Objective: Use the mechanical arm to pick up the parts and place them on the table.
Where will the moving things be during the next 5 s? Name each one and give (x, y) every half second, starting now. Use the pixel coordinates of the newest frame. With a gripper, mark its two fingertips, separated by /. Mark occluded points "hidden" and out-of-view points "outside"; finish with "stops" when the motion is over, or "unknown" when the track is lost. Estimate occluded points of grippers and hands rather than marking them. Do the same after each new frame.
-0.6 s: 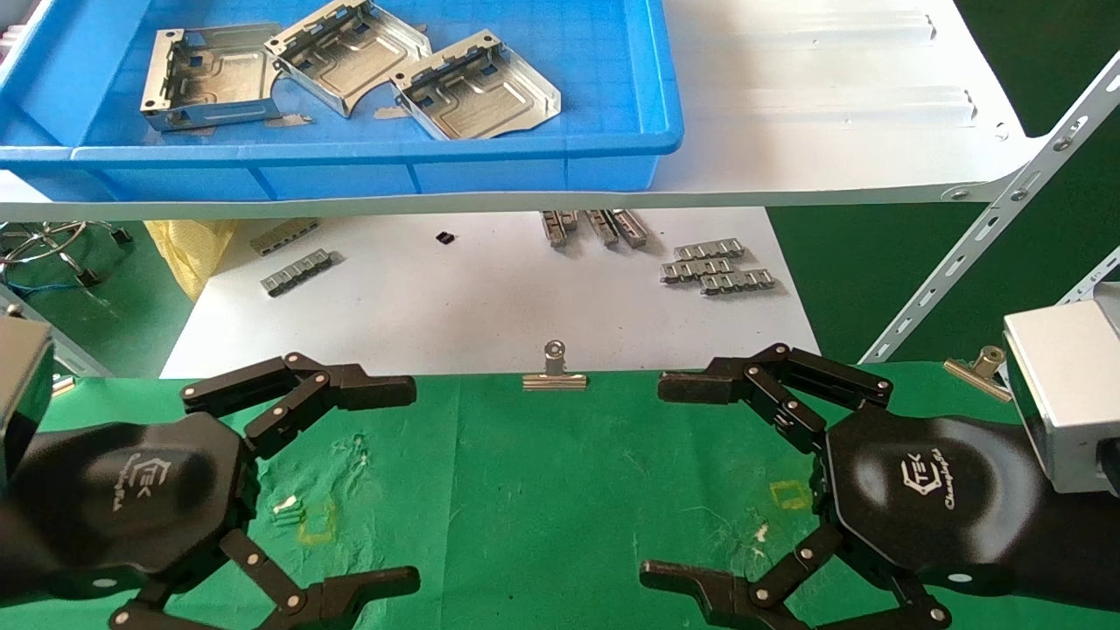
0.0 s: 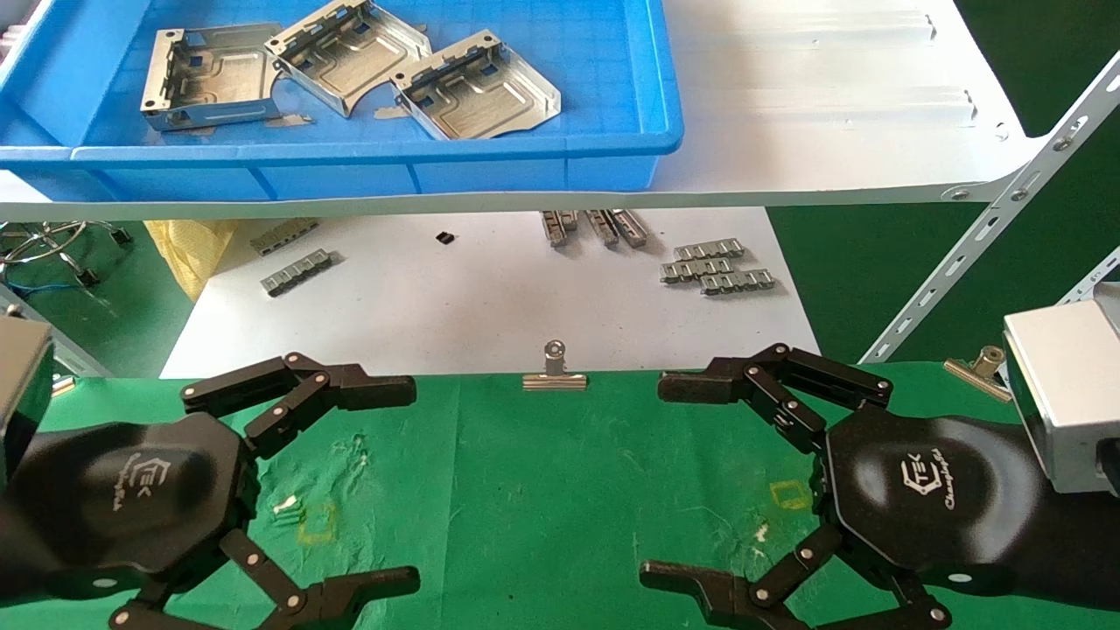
stamped metal bracket: (348, 56) (348, 56) (348, 56) (348, 56) (348, 56) (348, 56) (348, 56) (348, 56) (348, 56) (352, 54) (379, 25)
robot's left gripper: (414, 556)/(410, 399) (414, 556)/(410, 399) (414, 556)/(410, 399) (414, 556)/(410, 399) (446, 388)/(426, 254) (438, 35)/outside (344, 21)/outside (373, 23)/outside (348, 8)/outside (337, 17)/outside outside
robot's right gripper: (655, 580)/(658, 391) (653, 577)/(657, 393) (640, 555)/(645, 406) (624, 508)/(627, 441) (621, 482)/(622, 464) (621, 477)/(621, 468) (621, 477)/(621, 468) (621, 480)/(622, 466) (623, 506)/(626, 442) (639, 552)/(644, 408) (652, 576)/(656, 393)

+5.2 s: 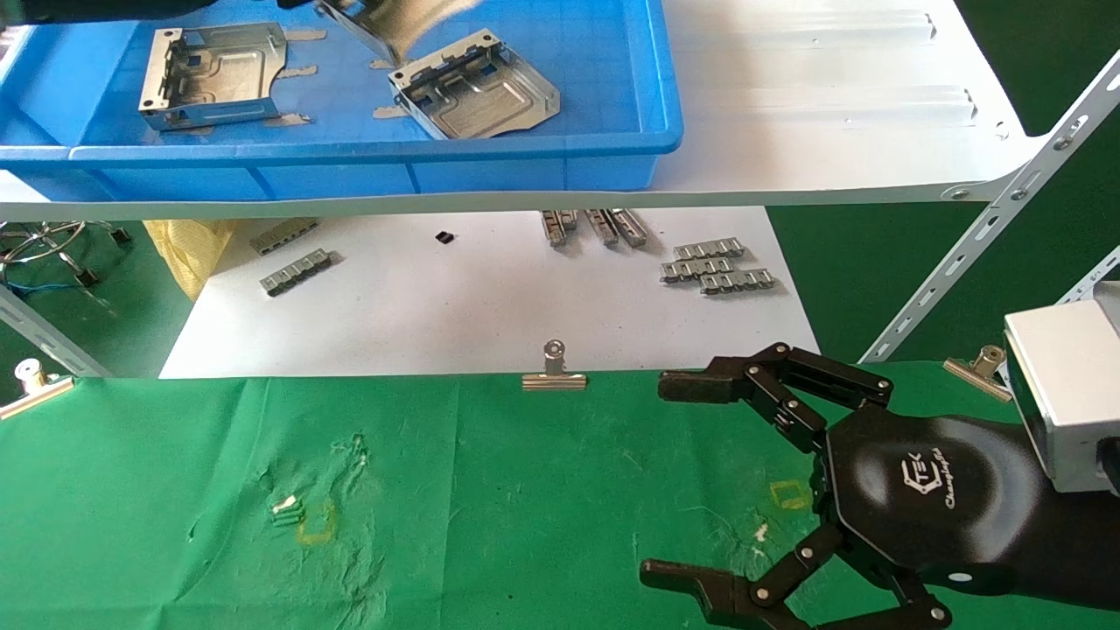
stamped metal bracket: (395, 7) (383, 224) (370, 441) (335, 503) (318, 514) stops
robot's left gripper: outside (465, 73)/(461, 57) (417, 370)/(418, 354) (348, 461)/(351, 447) (333, 463)/(336, 451) (358, 452)/(360, 426) (370, 439)/(363, 380) (385, 459)/(376, 373) (408, 471)/(399, 370) (418, 490)/(409, 373) (417, 530)/(411, 388)

